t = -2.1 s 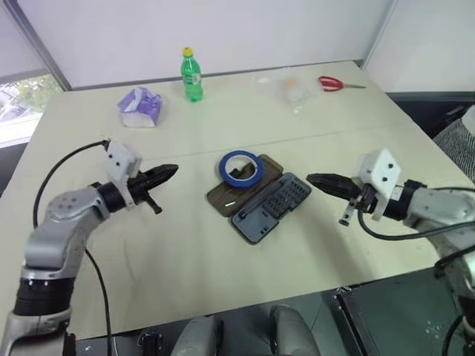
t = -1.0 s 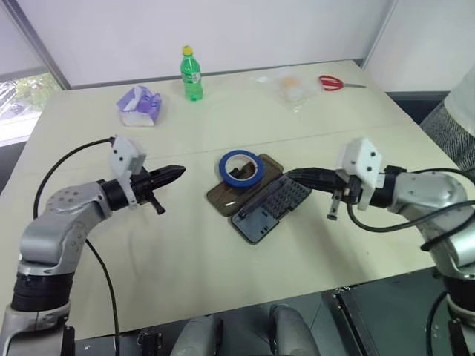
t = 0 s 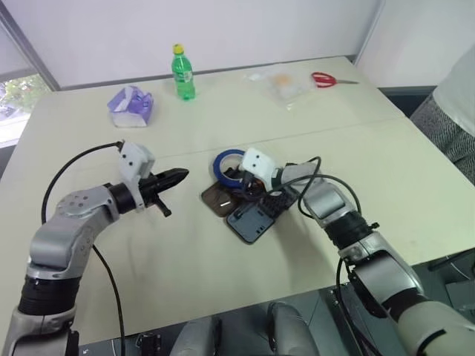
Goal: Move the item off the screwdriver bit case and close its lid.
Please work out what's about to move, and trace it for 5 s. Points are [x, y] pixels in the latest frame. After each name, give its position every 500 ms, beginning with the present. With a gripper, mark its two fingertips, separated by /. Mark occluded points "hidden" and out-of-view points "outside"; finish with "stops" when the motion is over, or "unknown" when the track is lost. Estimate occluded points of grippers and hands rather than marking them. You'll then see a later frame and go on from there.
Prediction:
blue tape roll: [235, 168] [245, 162] [294, 129] [367, 116] [415, 161] [411, 167] [407, 173] stops
left gripper: [189, 171]/[189, 173] [187, 171]/[186, 174] [191, 172]/[190, 174] [195, 173]/[194, 176] [197, 174]/[196, 176] [198, 174]/[197, 176] [199, 173]/[198, 175] [199, 174]/[198, 176] stops
right gripper: [225, 174]/[229, 170] [227, 176]/[231, 171] [273, 143]/[277, 138] [343, 127]/[347, 123] [381, 160]/[385, 158] [332, 156]/[336, 155] [283, 153]/[286, 151] [252, 162]/[254, 159] [252, 169]/[254, 162] [259, 168]/[260, 160] [264, 172]/[265, 168]

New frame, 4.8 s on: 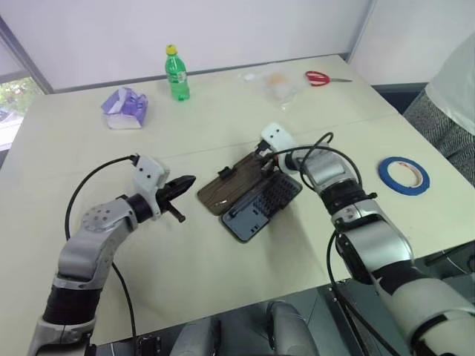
blue tape roll: [404, 175] [405, 176] [406, 176] [407, 177] [409, 180] [413, 183] [413, 183] [407, 180] stops
dark screwdriver bit case: [250, 196] [255, 209] [261, 223] [269, 238] [271, 238] [272, 233] [274, 229] stops
left gripper: [196, 177]/[195, 179] [197, 175]/[196, 178] [198, 174]/[197, 176] [199, 174]/[198, 177] [199, 174]/[198, 177] [200, 175]/[199, 177] [200, 175]/[200, 177] [200, 176]/[200, 178] [218, 207]/[218, 210] [234, 234]/[233, 236] [246, 250]/[246, 252]
right gripper: [260, 168]/[262, 163] [269, 179]/[270, 175] [278, 190]/[279, 187] [287, 200]/[288, 197] [285, 198]/[286, 196] [287, 197]/[288, 194] [291, 197]/[292, 194] [295, 210]/[295, 198] [275, 169]/[278, 164] [275, 191]/[284, 160] [281, 194]/[289, 155]

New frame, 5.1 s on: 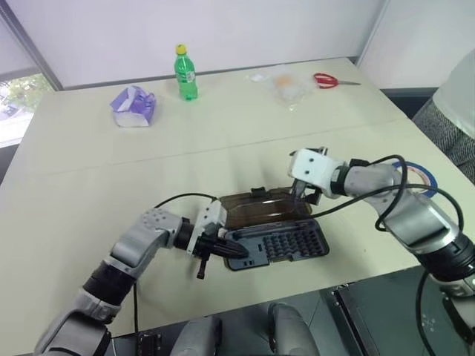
blue tape roll: [411, 180] [410, 182] [409, 182] [406, 182] [404, 183] [401, 184] [402, 185] [405, 182] stops
dark screwdriver bit case: [272, 228] [272, 228] [272, 228] [269, 225] [268, 226] [267, 227] [260, 223] stops
left gripper: [249, 253]/[248, 255] [257, 248]/[256, 250] [258, 245]/[258, 248] [257, 240]/[256, 243] [256, 238]/[255, 241] [255, 236]/[255, 238] [248, 225]/[248, 227] [226, 186]/[226, 188] [198, 155]/[197, 157] [220, 186]/[220, 188] [226, 193]/[226, 195]
right gripper: [282, 193]/[289, 154] [275, 187]/[288, 160] [268, 196]/[278, 174] [266, 191]/[273, 184] [265, 192]/[271, 186] [265, 193]/[269, 188] [266, 194]/[268, 190] [261, 191]/[262, 187] [259, 183]/[260, 179] [258, 183]/[259, 179] [265, 194]/[271, 157]

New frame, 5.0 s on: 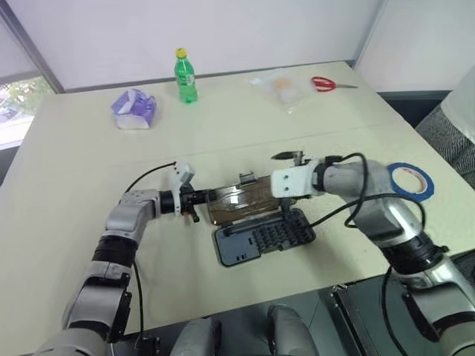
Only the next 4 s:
dark screwdriver bit case: [260, 220] [260, 222] [263, 230] [266, 236] [266, 237] [266, 236] [266, 236] [263, 234] [267, 237]
left gripper: [226, 193]/[226, 195] [233, 195]/[233, 197] [234, 218]/[233, 220] [237, 233]/[237, 235] [240, 207]/[240, 209] [256, 210]/[255, 212] [259, 217]/[258, 219] [253, 217]/[252, 220] [245, 208]/[244, 210]
right gripper: [265, 194]/[271, 157] [292, 174]/[301, 136] [287, 186]/[297, 150] [282, 201]/[292, 168] [272, 213]/[273, 211] [263, 256]/[264, 253] [263, 255]/[263, 252] [260, 251]/[260, 248] [287, 254]/[288, 251]

